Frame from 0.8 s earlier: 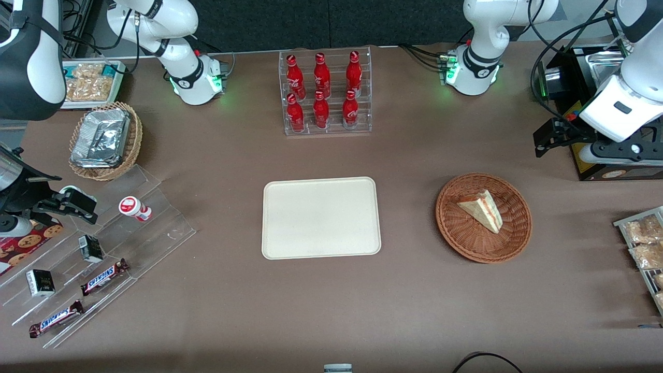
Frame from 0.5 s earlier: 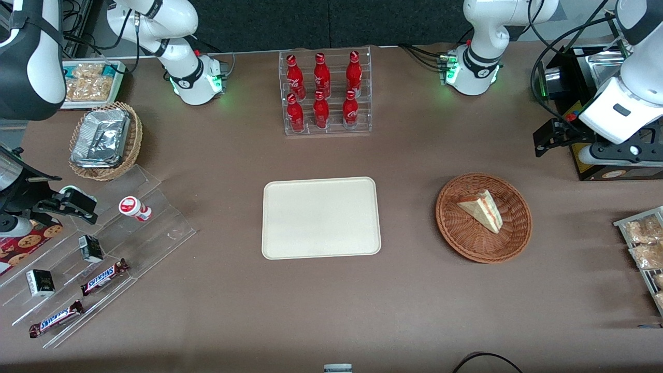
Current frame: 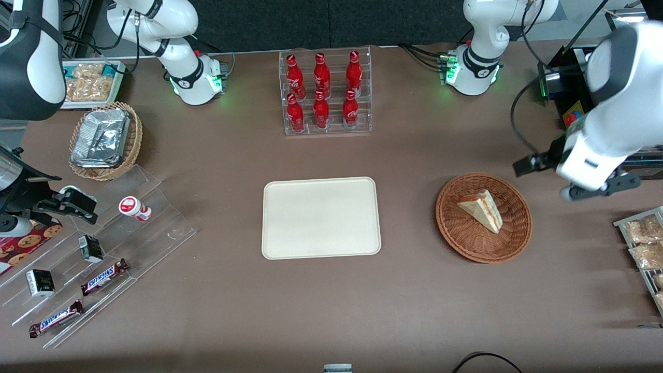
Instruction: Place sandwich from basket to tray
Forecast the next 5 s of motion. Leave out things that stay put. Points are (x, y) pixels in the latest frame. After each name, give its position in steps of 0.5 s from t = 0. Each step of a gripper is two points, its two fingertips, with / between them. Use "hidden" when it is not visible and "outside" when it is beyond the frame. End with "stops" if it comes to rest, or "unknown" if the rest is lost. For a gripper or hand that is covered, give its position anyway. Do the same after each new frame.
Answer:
triangular sandwich: (482, 210) (482, 210) (482, 210) (482, 210) (482, 210) (473, 211) (425, 214) (377, 218) (342, 221) (326, 221) (320, 216)
gripper: (519, 172)/(556, 164) (500, 210)/(522, 188) (487, 214)/(503, 191) (482, 214)/(496, 192) (477, 217)/(488, 198) (479, 212)/(483, 207) (457, 206)/(463, 204) (379, 200)/(384, 200) (335, 215)/(340, 214) (323, 215)/(328, 214) (314, 214)/(329, 212)

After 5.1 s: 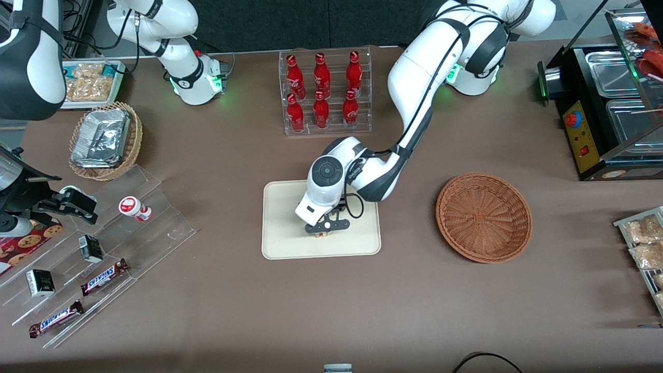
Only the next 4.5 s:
gripper: (312, 215)/(331, 213) (327, 229)/(357, 224) (405, 225)/(438, 221) (473, 183)/(508, 181) (516, 141)/(557, 139) (523, 141)/(566, 139) (534, 142)/(578, 139) (534, 140)/(580, 140) (543, 140)/(589, 141) (537, 141)/(583, 141)

